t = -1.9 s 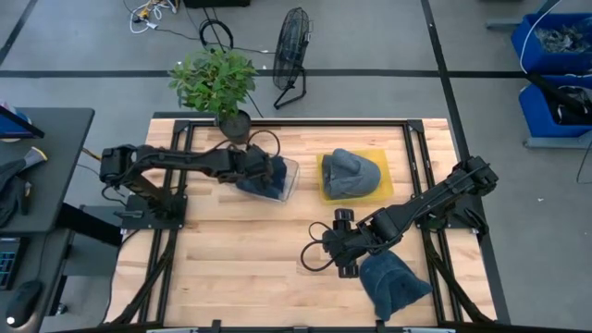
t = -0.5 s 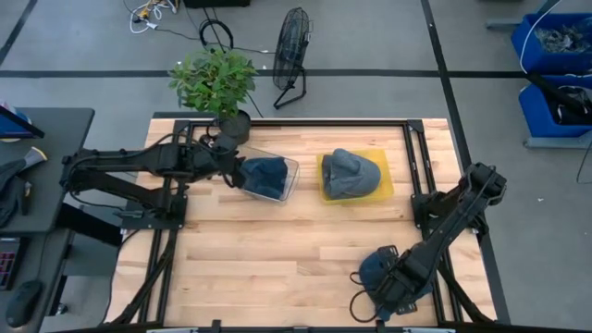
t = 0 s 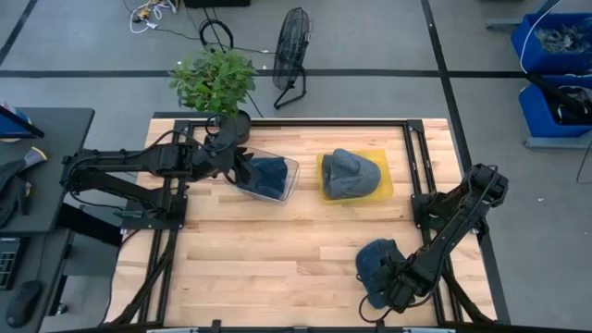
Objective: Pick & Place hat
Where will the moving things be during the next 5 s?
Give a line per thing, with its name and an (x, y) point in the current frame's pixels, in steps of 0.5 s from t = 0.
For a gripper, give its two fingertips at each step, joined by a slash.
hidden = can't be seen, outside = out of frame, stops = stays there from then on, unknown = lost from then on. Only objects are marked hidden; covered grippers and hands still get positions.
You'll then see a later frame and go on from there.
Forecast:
dark blue beanie hat: (382, 271) (361, 268) (314, 196) (269, 177) stops
robot's left gripper: (247, 149)/(253, 154) (255, 152)/(260, 157) (253, 157)/(257, 164) (246, 155)/(250, 162) (244, 156)/(248, 163) (246, 156)/(250, 163) (247, 159)/(252, 165) (248, 161)/(252, 167) (249, 167)/(254, 174) (255, 178)/(259, 185) (272, 187)/(272, 188)
robot's right gripper: (385, 276)/(383, 269) (364, 265)/(364, 264) (318, 195)/(318, 195) (279, 169)/(279, 169) (266, 172)/(266, 172) (257, 173)/(257, 173) (261, 176)/(260, 176) (262, 175)/(259, 171) (276, 161)/(273, 156) (300, 144)/(301, 137) (292, 150)/(292, 149)

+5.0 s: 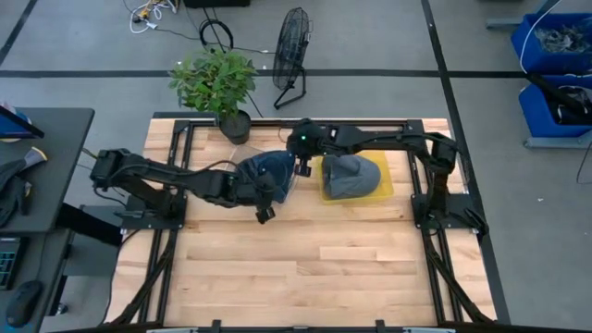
dark blue beanie hat: (266, 174) (263, 177) (259, 180) (257, 180) (256, 181) (255, 181) (252, 178) (251, 178) (250, 181) (249, 185) (250, 187)
clear plastic container: (260, 174) (257, 176) (255, 178) (254, 178) (254, 178) (252, 178) (249, 177) (249, 177) (249, 180) (248, 184) (249, 186)
robot's left gripper: (272, 187)/(272, 188) (271, 190)/(271, 190) (265, 185)/(265, 185) (264, 206)/(264, 206) (262, 207)/(262, 207) (261, 201)/(261, 201) (256, 192)/(256, 192) (257, 175)/(257, 175) (270, 158)/(270, 158) (268, 173)/(268, 173) (257, 184)/(257, 184)
robot's right gripper: (292, 150)/(292, 149) (282, 163)/(282, 163) (285, 167)/(285, 167) (286, 167)/(286, 167) (285, 148)/(285, 148) (280, 166)/(280, 166) (281, 178)/(281, 178) (290, 164)/(290, 164) (270, 192)/(270, 192) (280, 183)/(280, 183) (283, 169)/(283, 169)

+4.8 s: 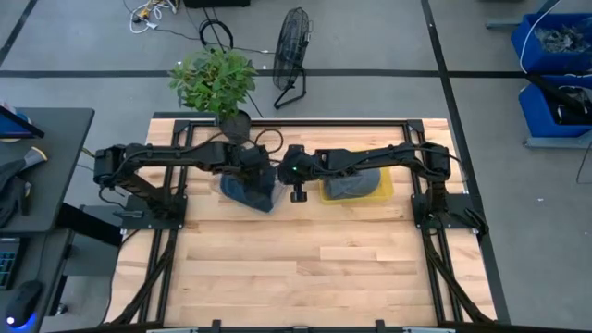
robot's left gripper: (258, 181)/(258, 181) (259, 185)/(259, 185) (264, 194)/(264, 194) (271, 189)/(271, 189) (263, 166)/(263, 166) (266, 183)/(266, 183) (267, 182)/(267, 182) (244, 166)/(244, 166) (225, 186)/(225, 186) (220, 191)/(220, 191) (224, 191)/(224, 191)
robot's right gripper: (284, 174)/(284, 174) (283, 166)/(283, 166) (298, 165)/(298, 165) (338, 150)/(338, 150) (345, 152)/(345, 152) (342, 160)/(342, 159) (343, 163)/(343, 163) (356, 162)/(356, 161) (380, 169)/(380, 169) (389, 169)/(389, 169) (376, 174)/(376, 173)

